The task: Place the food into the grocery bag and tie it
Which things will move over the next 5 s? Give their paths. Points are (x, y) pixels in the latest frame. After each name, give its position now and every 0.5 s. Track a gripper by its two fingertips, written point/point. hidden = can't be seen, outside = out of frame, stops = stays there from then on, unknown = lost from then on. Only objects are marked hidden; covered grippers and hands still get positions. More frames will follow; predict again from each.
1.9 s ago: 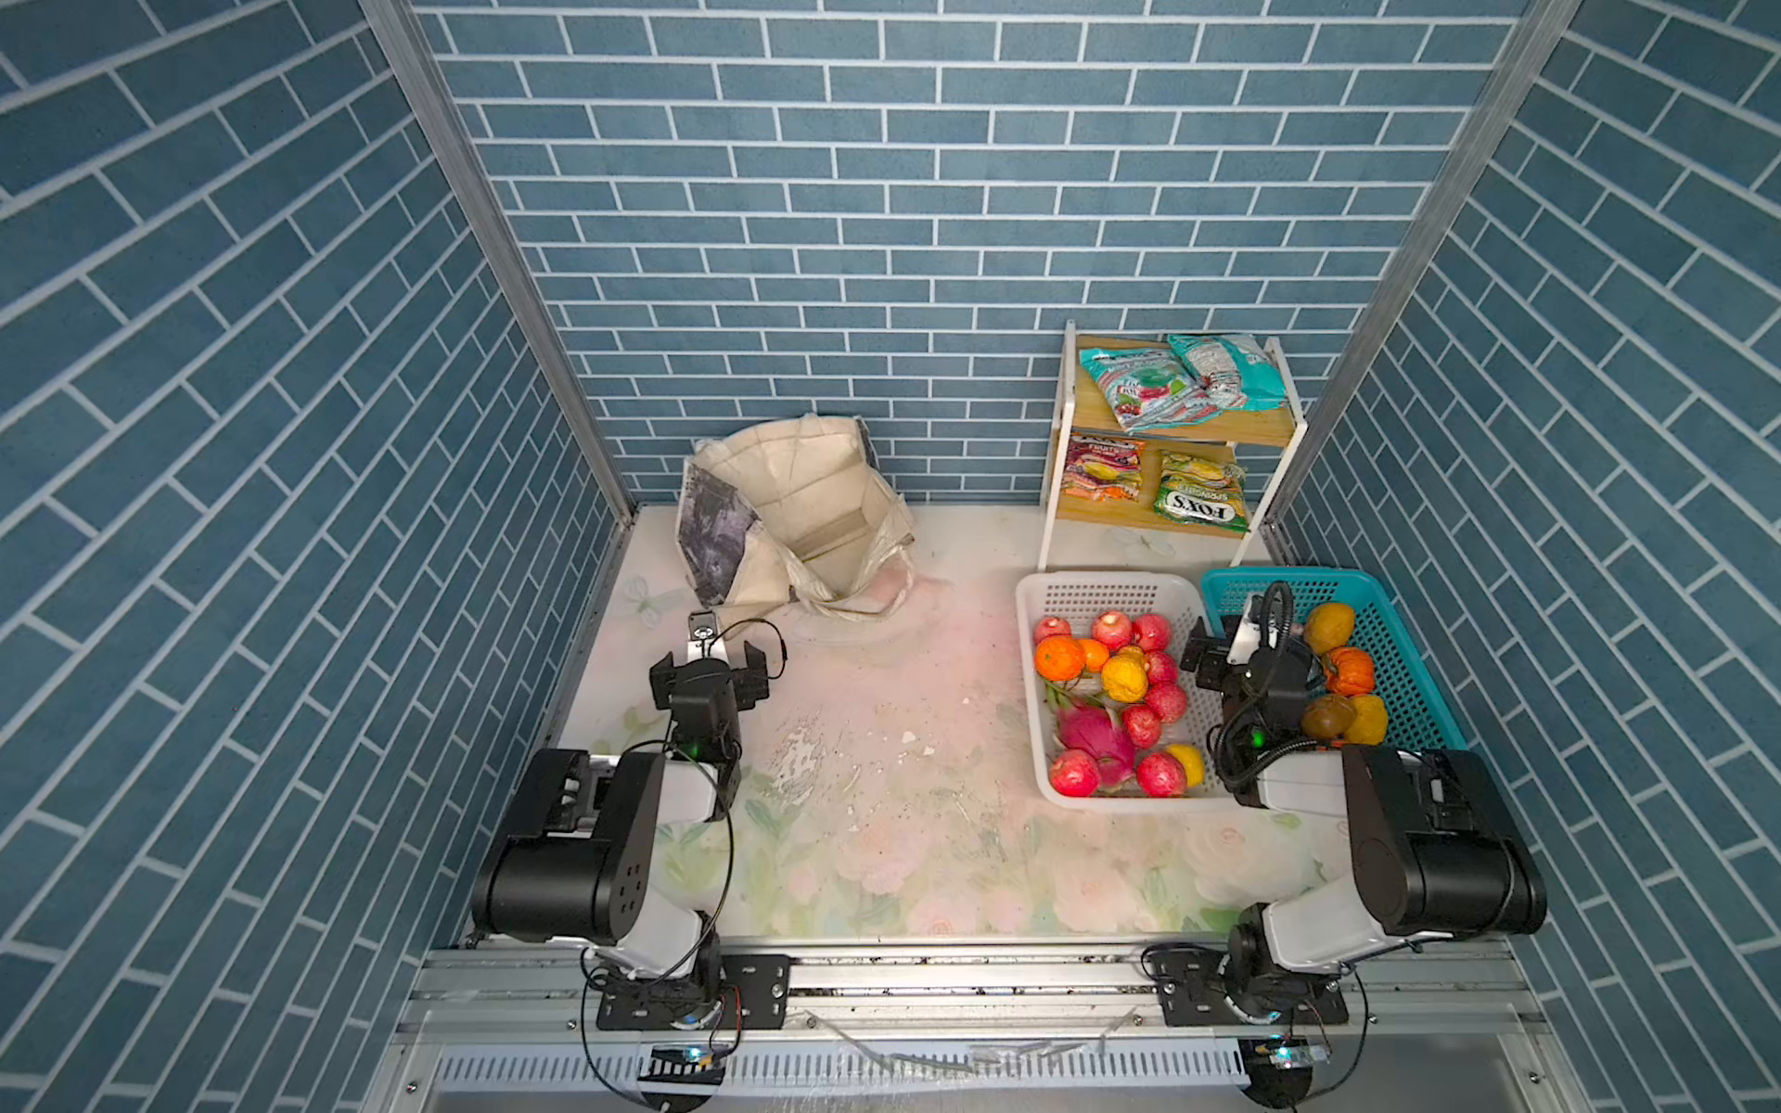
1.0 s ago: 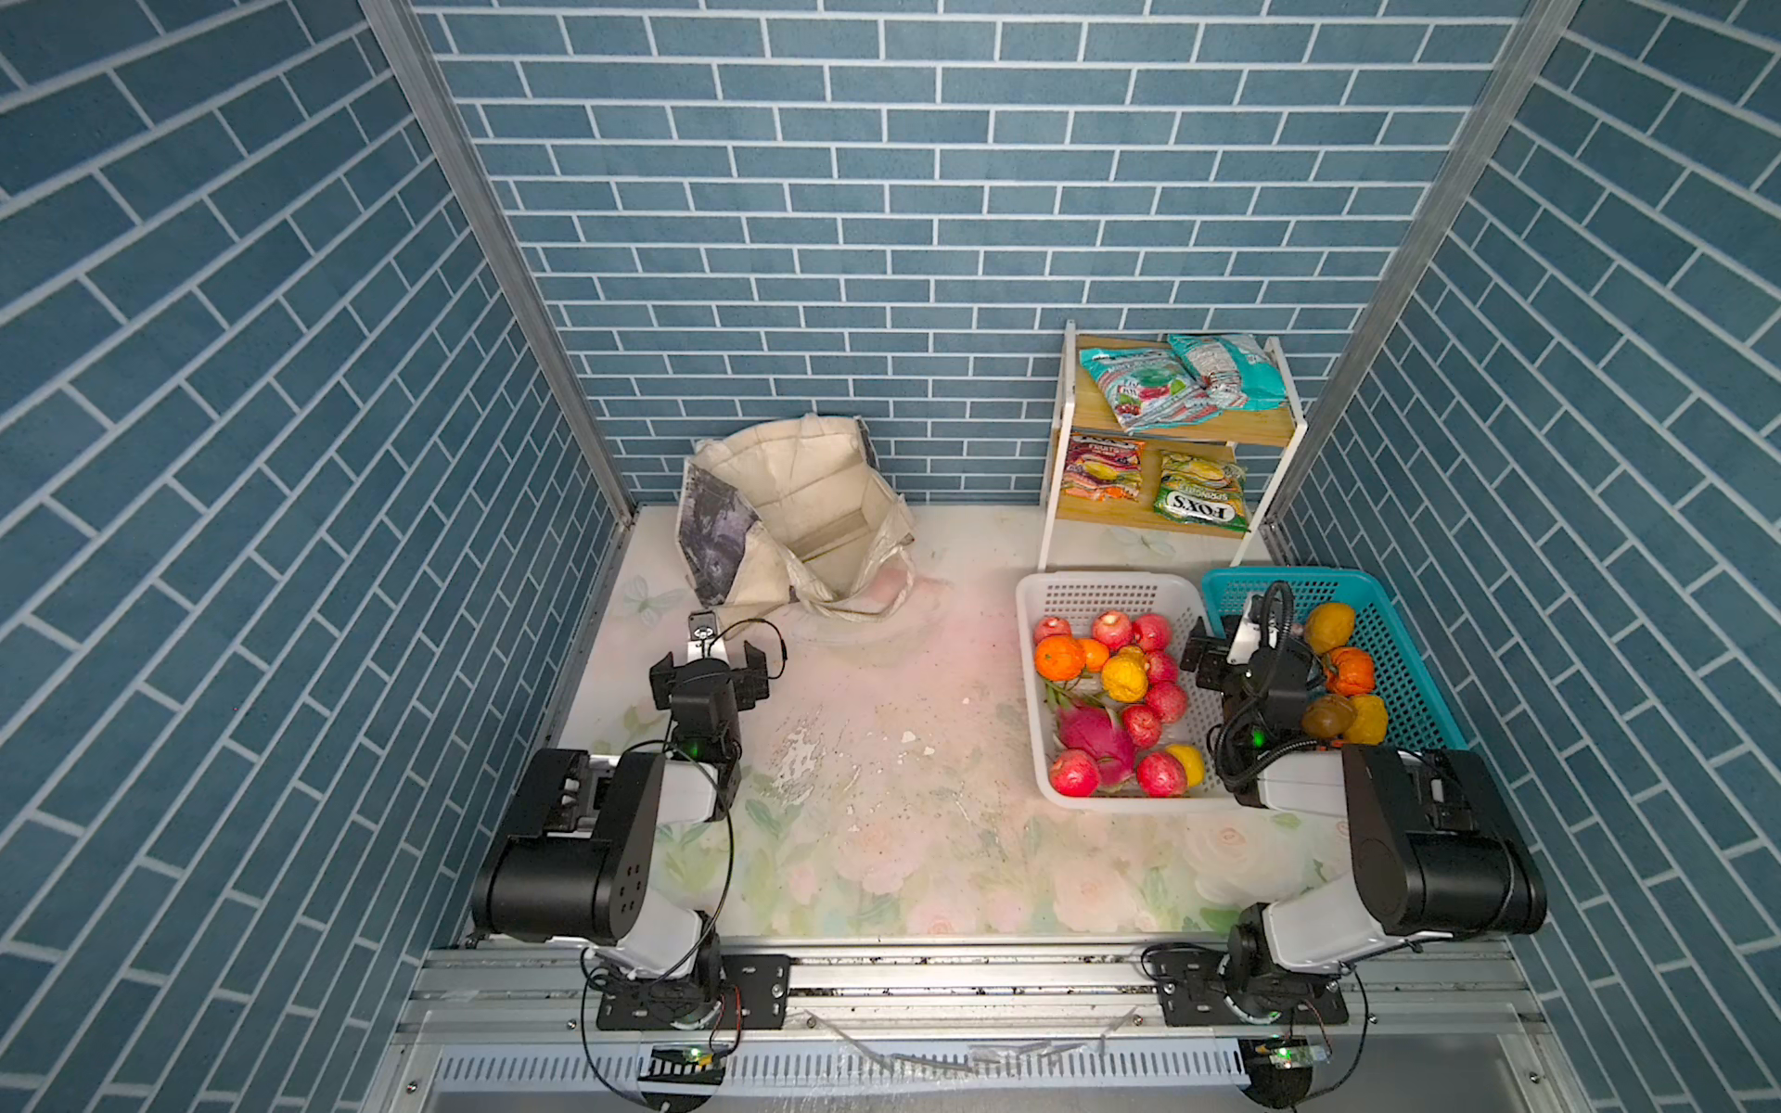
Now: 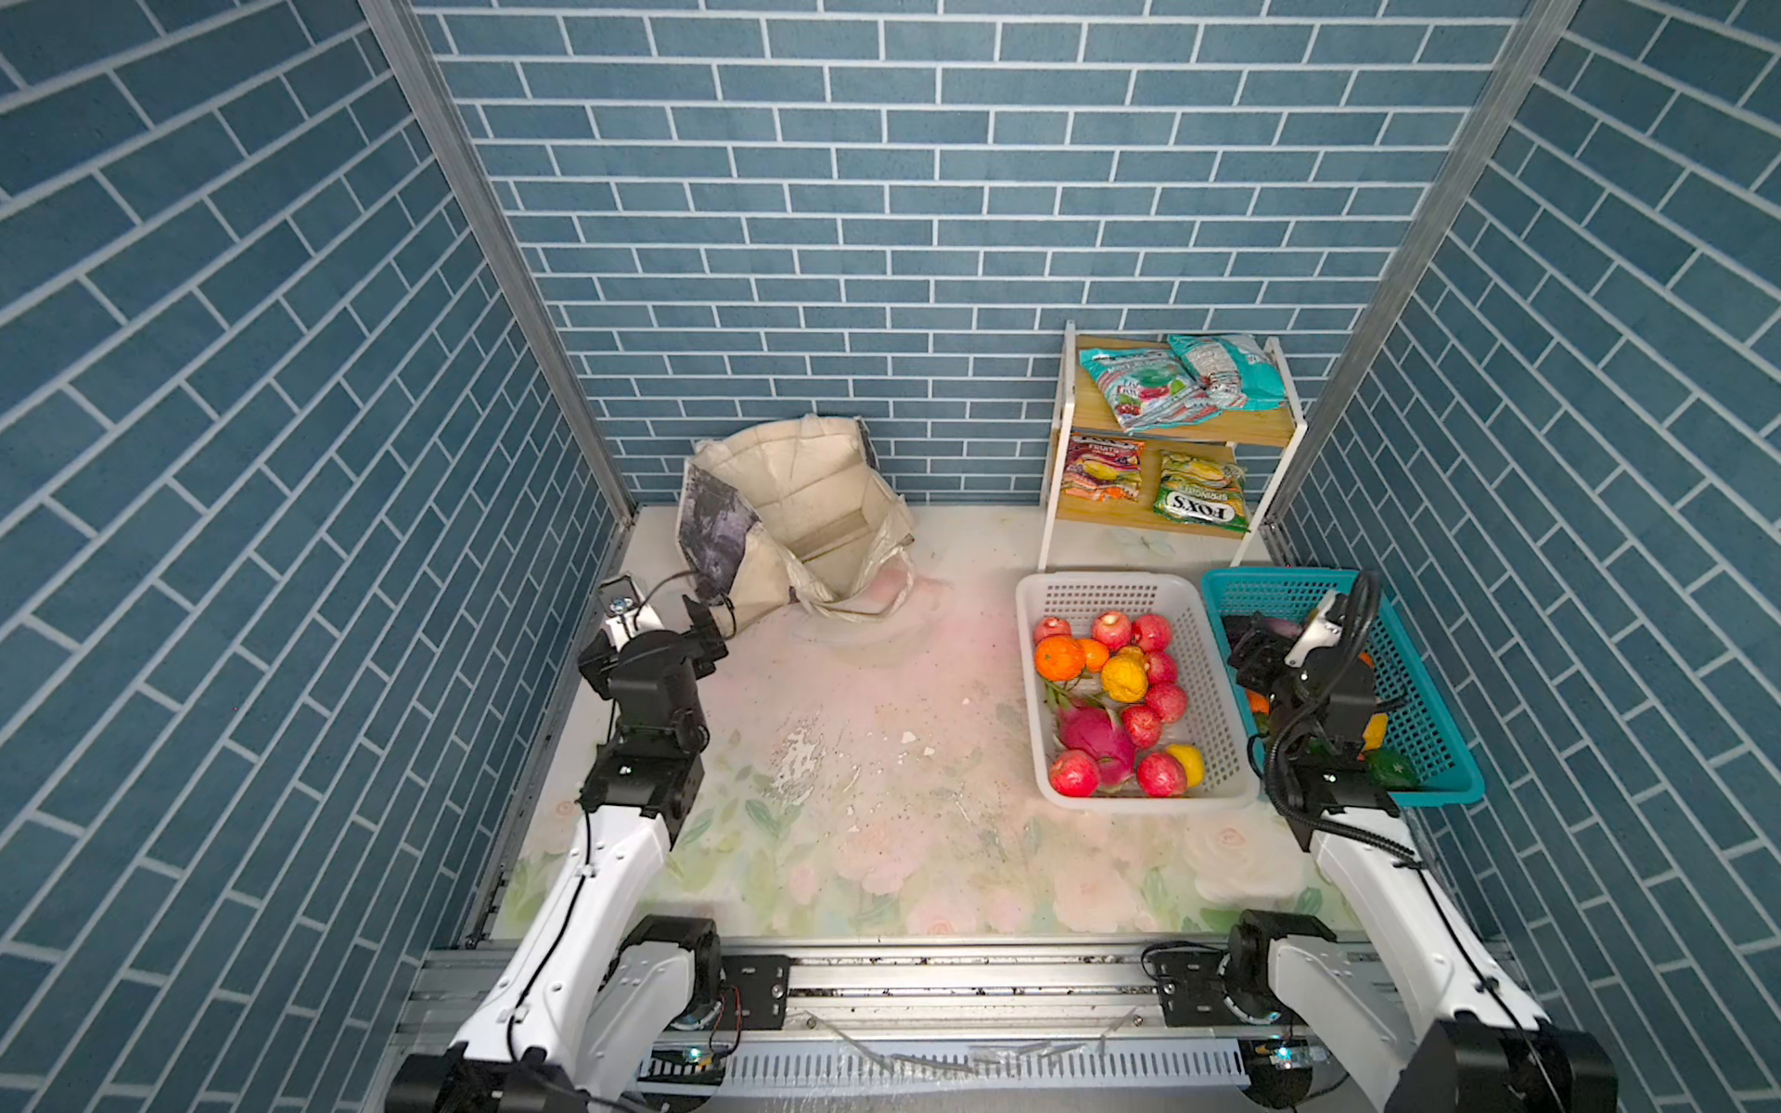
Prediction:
beige canvas grocery bag: (793, 520) (793, 520) (793, 520) (793, 520) (793, 520) (793, 520) (793, 520) (793, 520) (806, 544) (839, 603) (869, 643)
robot's left gripper: (609, 631)/(685, 601) (627, 676)/(691, 650) (650, 697)/(716, 671) (618, 697)/(695, 663) (545, 721)/(636, 673) (510, 735)/(608, 681) (525, 733)/(618, 681) (561, 720)/(646, 675) (594, 707)/(672, 669) (624, 700)/(706, 674) (660, 690)/(745, 670)
robot's right gripper: (1256, 616)/(1314, 641) (1199, 626)/(1232, 661) (970, 604)/(1004, 632) (852, 559)/(871, 594) (792, 533)/(801, 575) (791, 542)/(797, 587) (829, 553)/(846, 601) (833, 569)/(858, 613) (850, 597)/(852, 600) (902, 633)/(903, 633) (983, 713)/(984, 712)

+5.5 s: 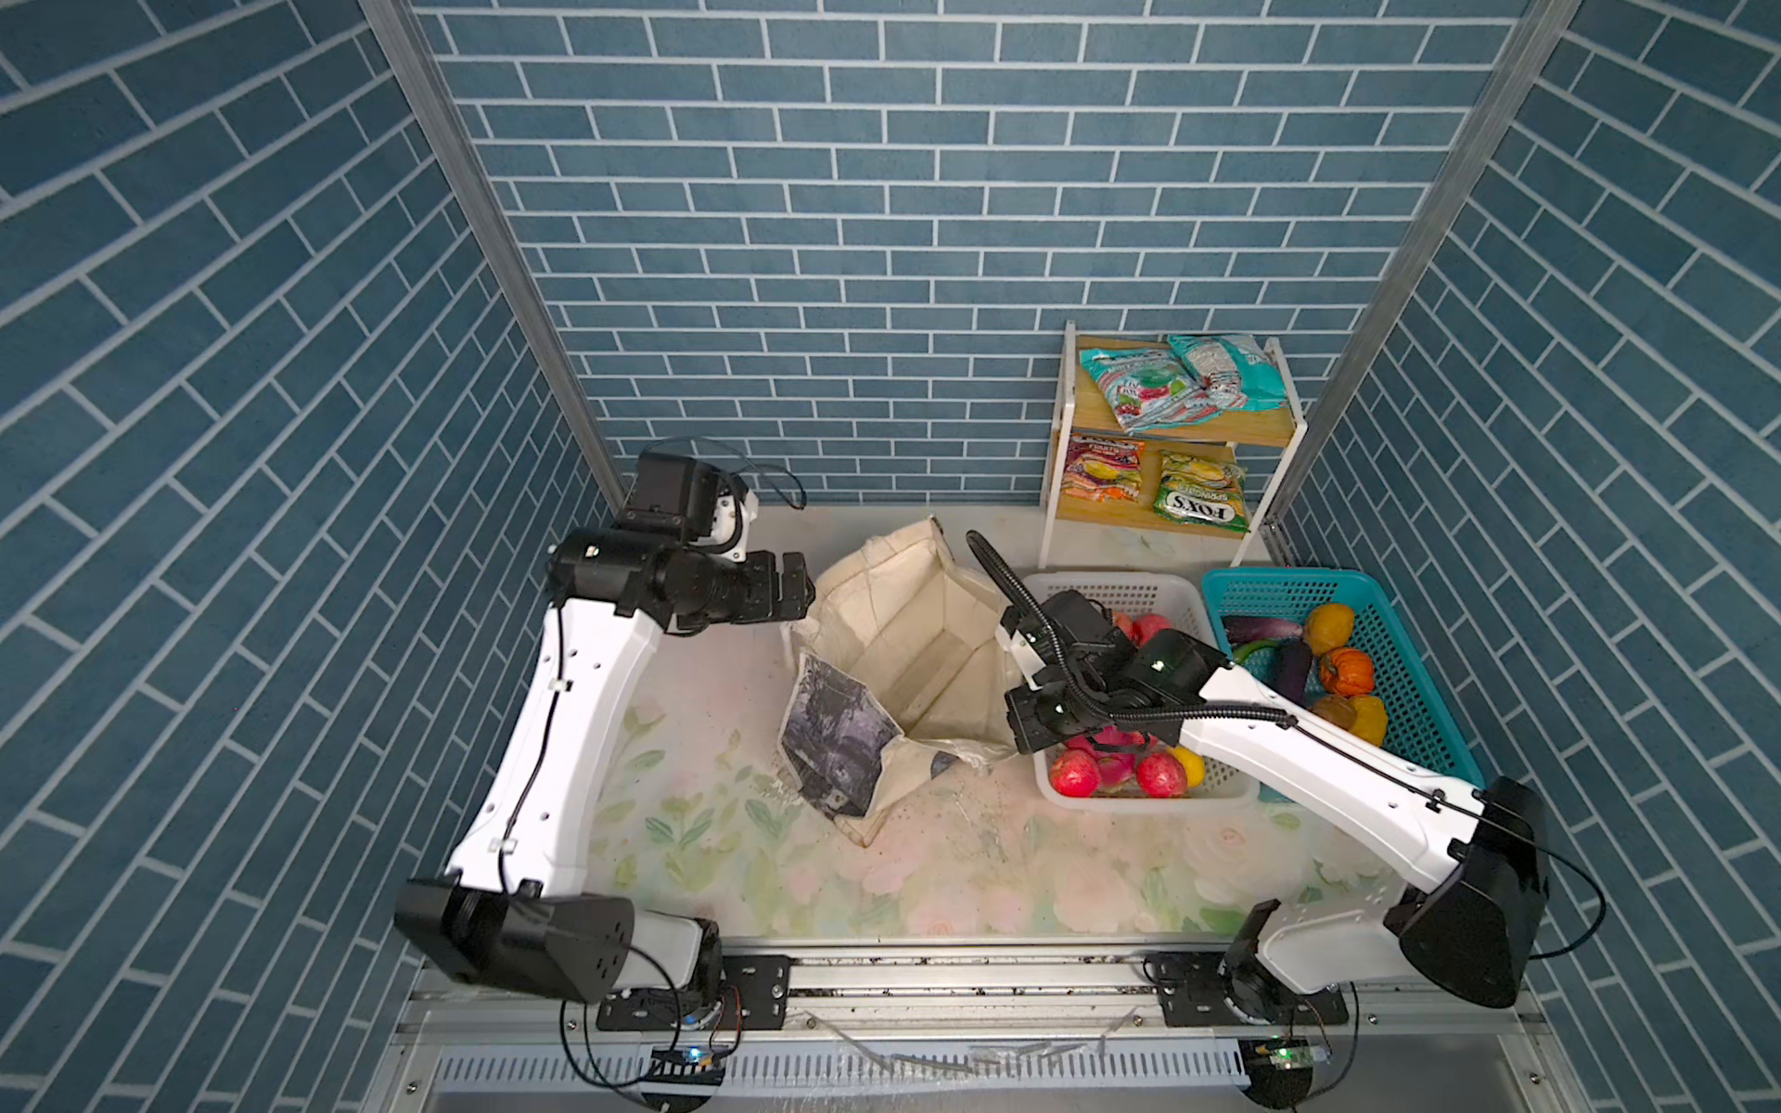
beige canvas grocery bag: (896, 676) (904, 690) (893, 701) (888, 724) (887, 739) stops
robot's left gripper: (737, 602)/(811, 594) (800, 615)/(859, 615) (819, 660)/(820, 660) (779, 742)/(779, 742) (788, 740)/(789, 740) (776, 725)/(809, 714) (790, 699)/(790, 698) (771, 703)/(772, 703) stops
robot's right gripper: (1012, 720)/(1013, 720) (1028, 733)/(1029, 733) (1019, 710)/(1020, 710) (1000, 684)/(1001, 684) (975, 699)/(1008, 693) (1003, 708)/(1004, 708) (996, 690)/(997, 690) (1021, 647)/(1066, 639) (1128, 688)/(1176, 693) (1084, 667)/(1129, 683) (1072, 638)/(1108, 673)

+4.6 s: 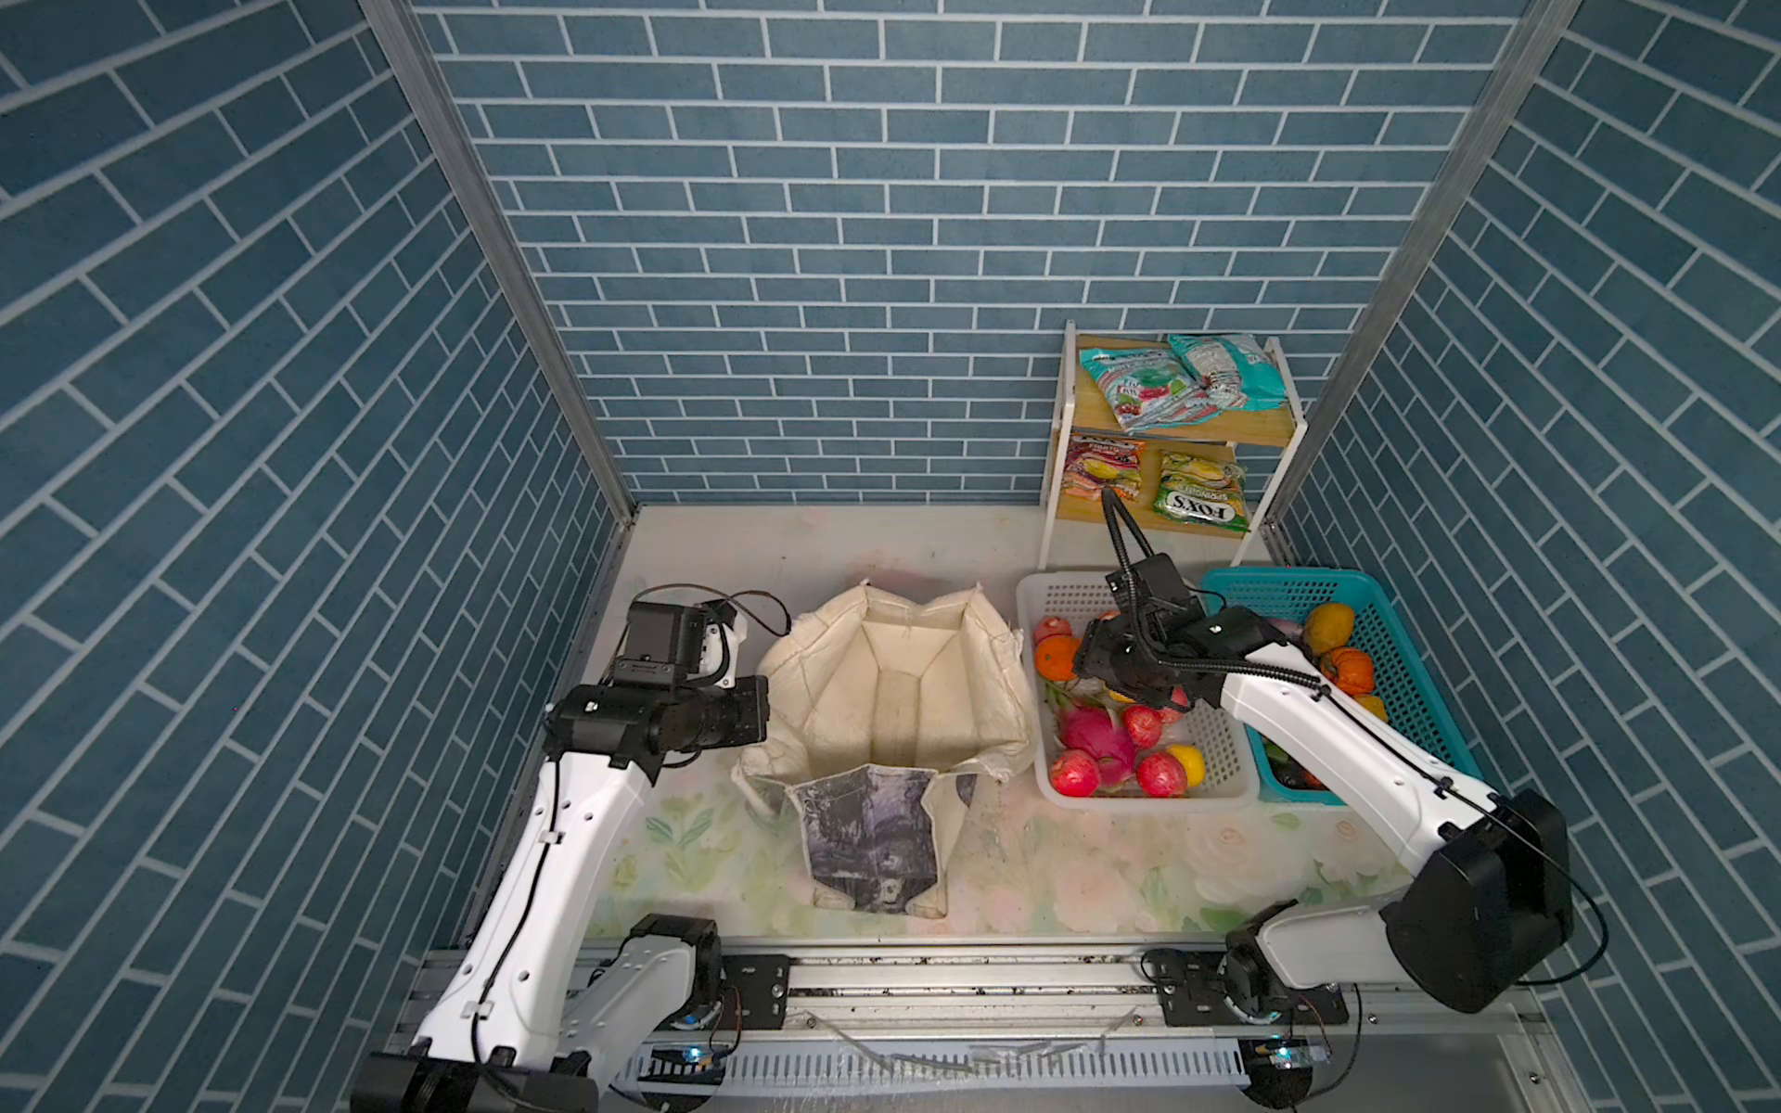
orange: (1058, 659) (1058, 659) (1058, 659) (1058, 659) (1058, 657) (1068, 611) (965, 616) (905, 715) (907, 735) (891, 744) (885, 746)
robot's right gripper: (1078, 658)/(1123, 679) (1069, 637)/(1103, 673) (1054, 632)/(1085, 674) (1047, 630)/(1079, 675) (1053, 635)/(1076, 669) (1070, 572)/(1101, 602) (938, 606)/(982, 607) (884, 705)/(925, 693) (879, 732)/(917, 718) (873, 752)/(926, 729) (880, 696)/(947, 667)

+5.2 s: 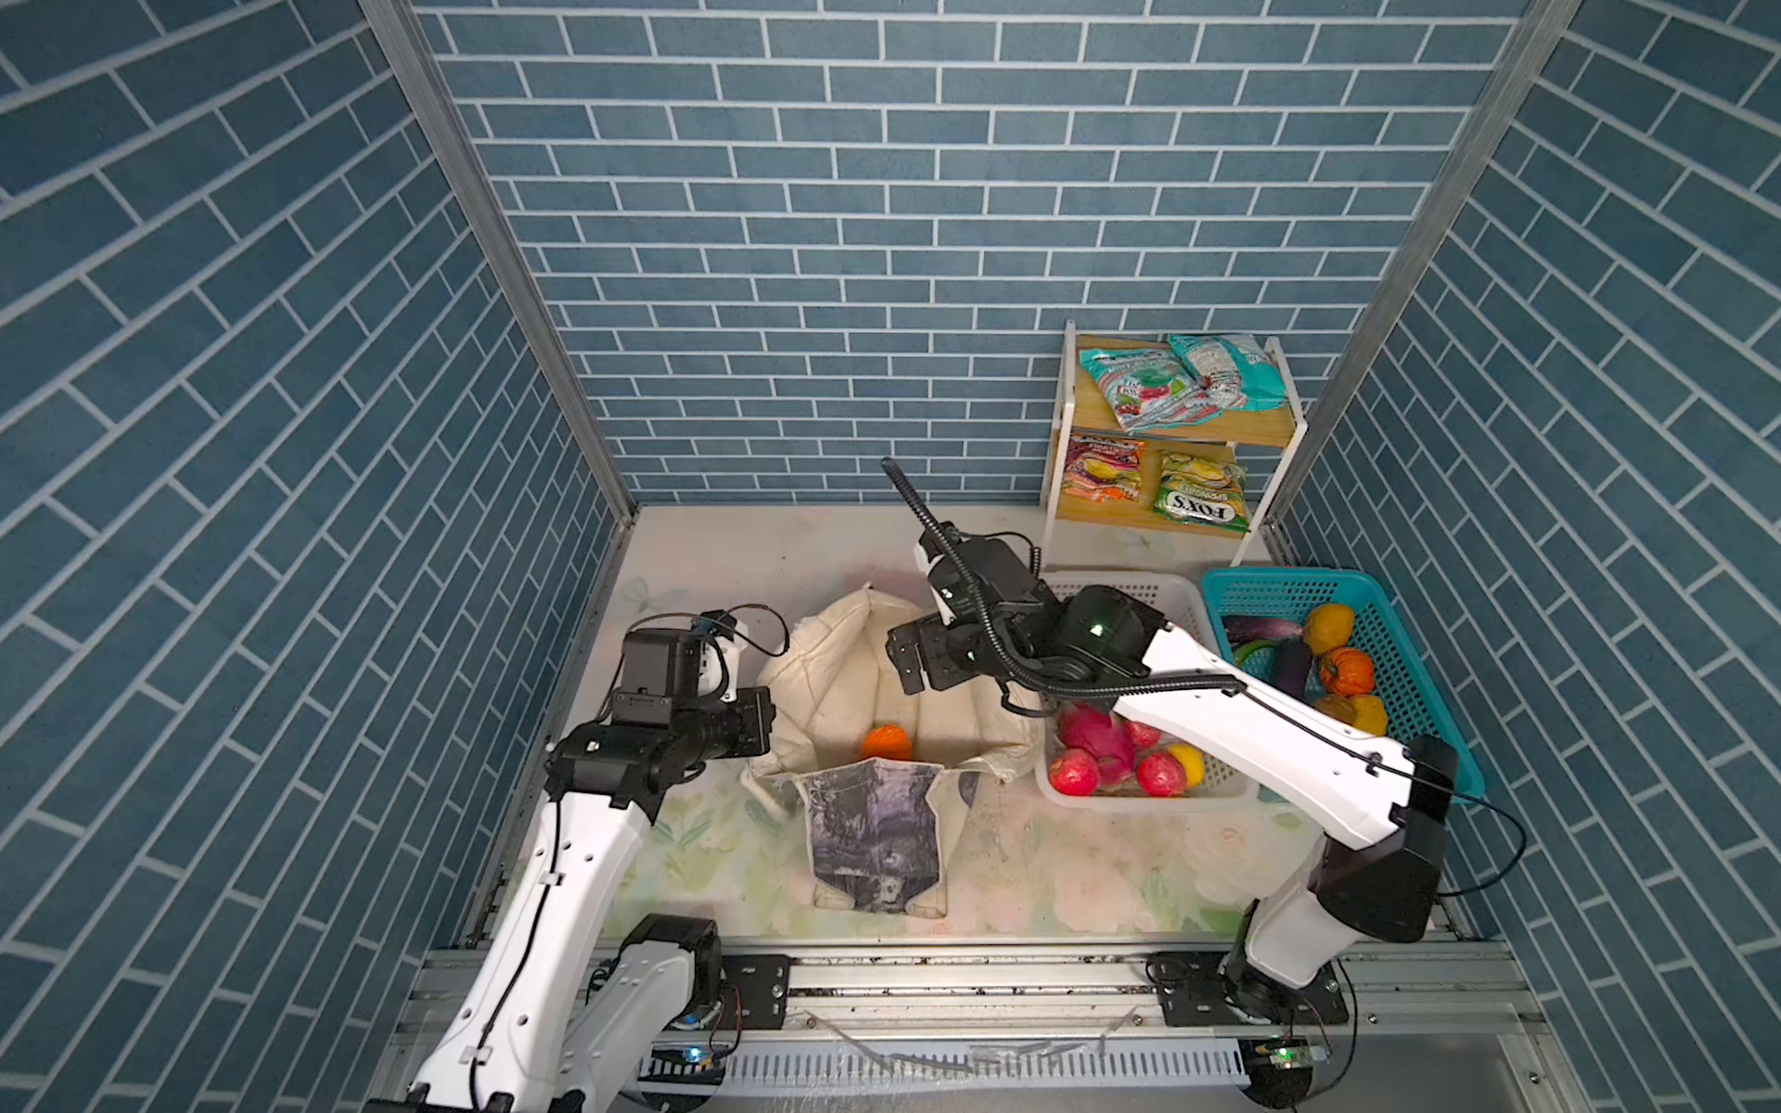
yellow pear: hidden hidden (1124, 676) (1124, 676) (1124, 676) (1124, 676) (1126, 675) (1127, 673) hidden (974, 631) (897, 674)
robot's right gripper: (889, 650)/(960, 622) (1083, 583)/(1157, 587) (1116, 675)/(1178, 690) (1103, 677)/(1156, 689) (1102, 666)/(1155, 672) (1103, 681)/(1152, 681) (1107, 683)/(1151, 681) (1114, 669)/(1154, 668) (1077, 625)/(1120, 619) (947, 666)/(985, 645) (885, 710)/(919, 687)

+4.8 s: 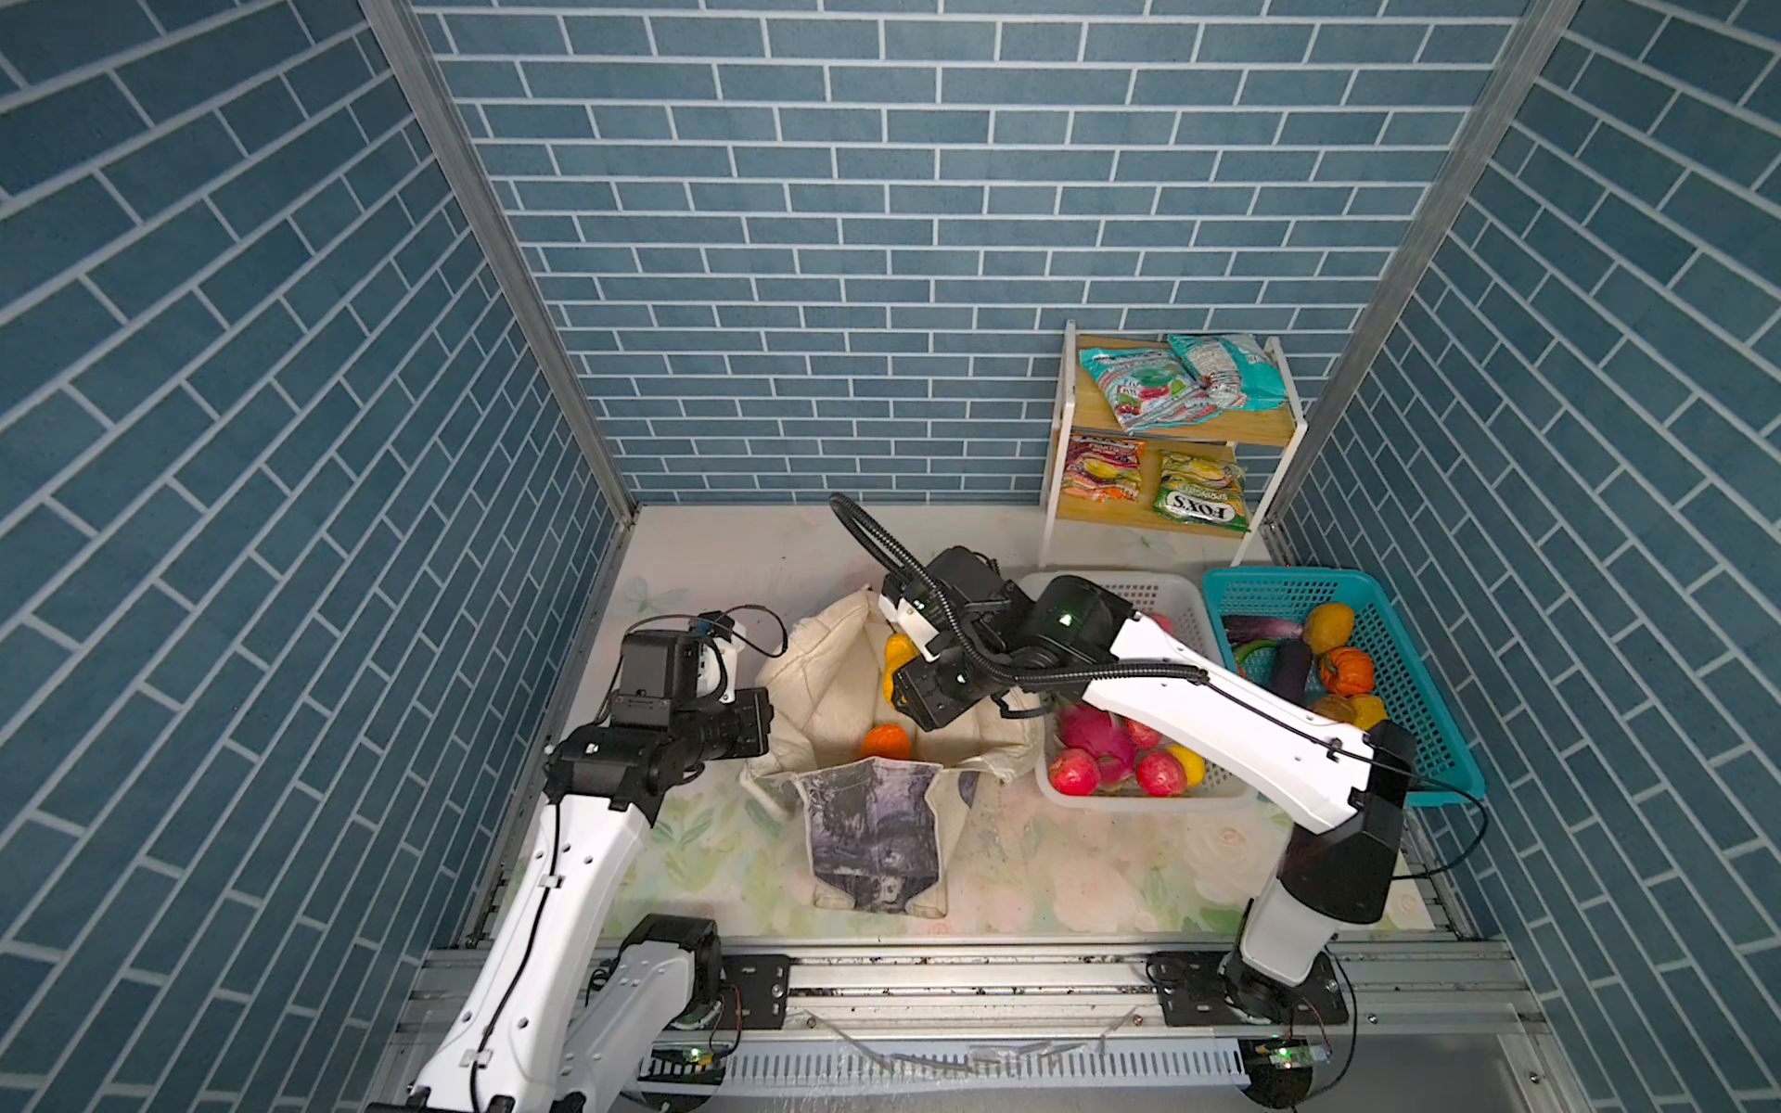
robot's right gripper: (899, 700)/(934, 676) (875, 720)/(909, 697) (882, 727)/(914, 706) (889, 749)/(924, 723) (875, 751)/(926, 707) (879, 732)/(933, 686) (969, 611)/(1043, 573) (1091, 645)/(1167, 639) (1072, 728)/(1132, 735) (1047, 750)/(1106, 761) (1044, 759)/(1103, 772)

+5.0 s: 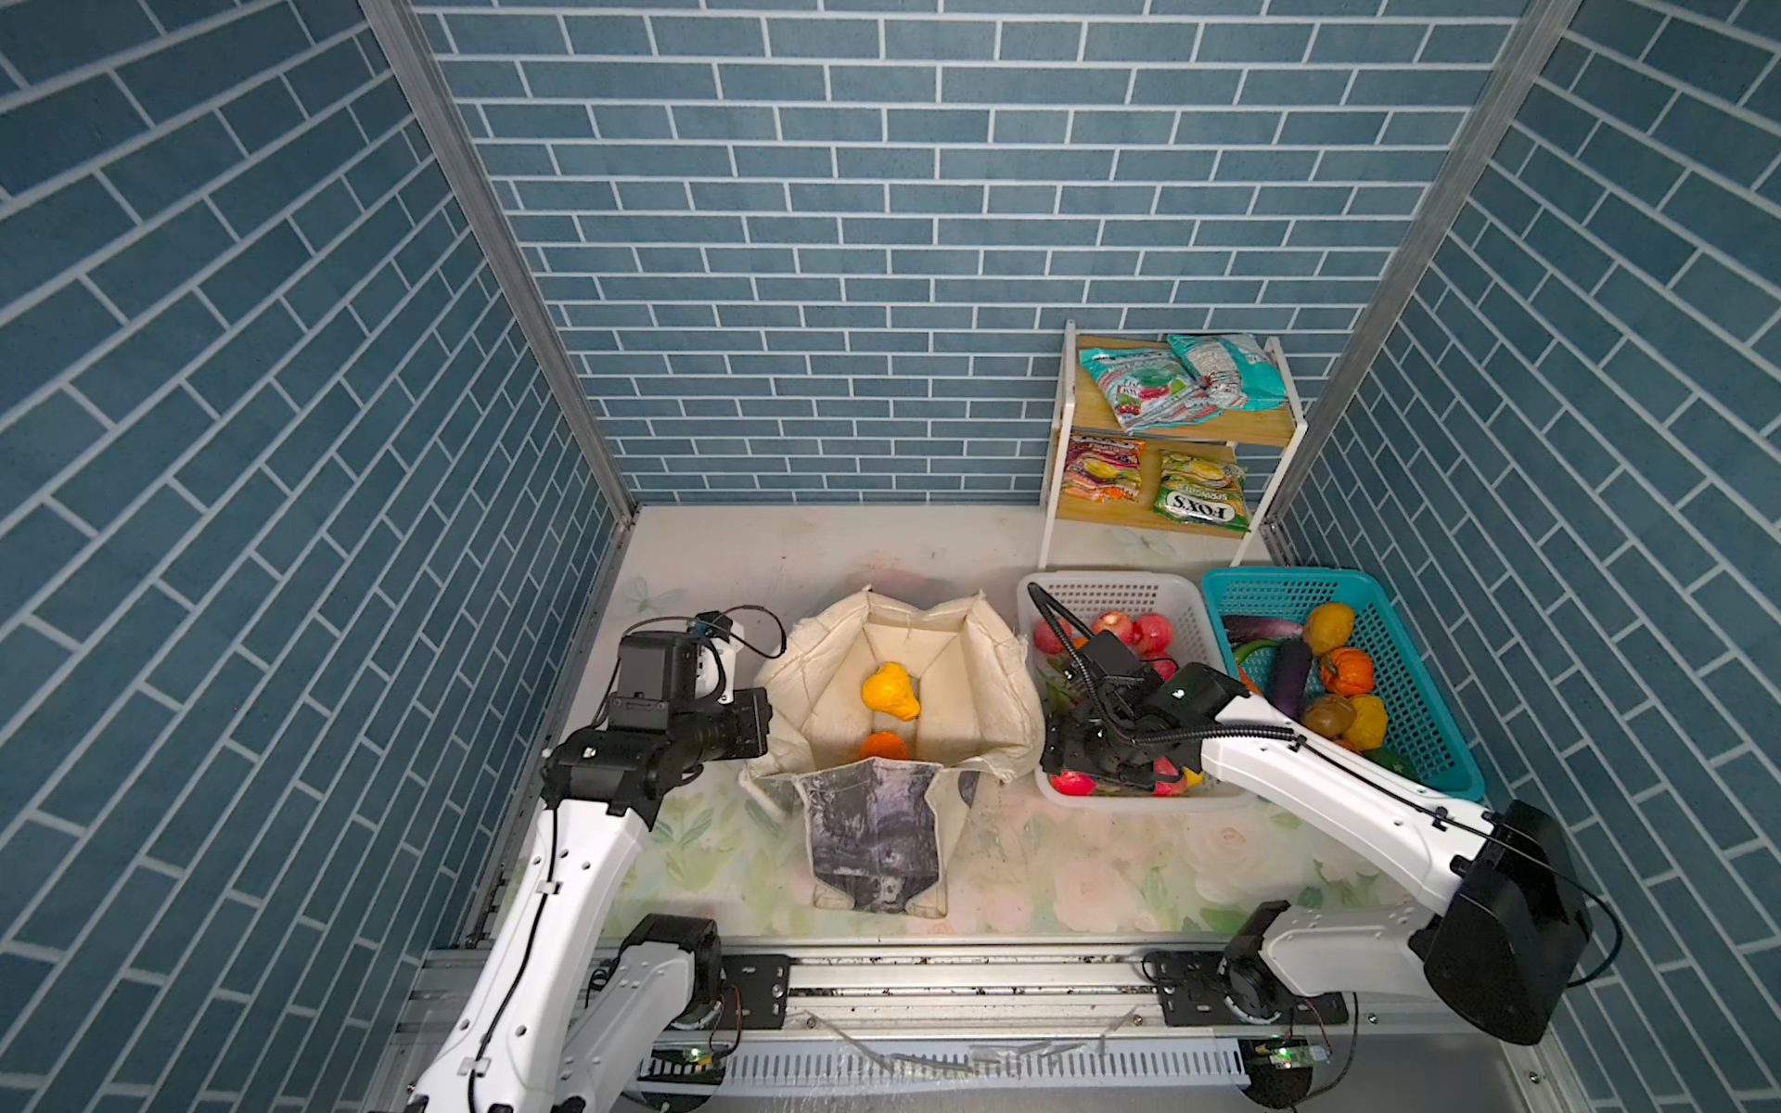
red apple: (1074, 774) (1074, 774) (1074, 774) (1074, 774) (1074, 774) (1074, 774) (1074, 774) (1074, 774) (1076, 774) (1086, 748) (1099, 696)
robot's right gripper: (1044, 759)/(1103, 773) (1050, 755)/(1104, 770) (1059, 764)/(1115, 781) (1058, 767)/(1108, 782) (1076, 760)/(1119, 773) (1079, 713)/(1132, 727) (1059, 749)/(1121, 763) (1049, 755)/(1112, 768) (1056, 764)/(1101, 776) (1073, 748)/(1109, 759) (1062, 649)/(1099, 657)

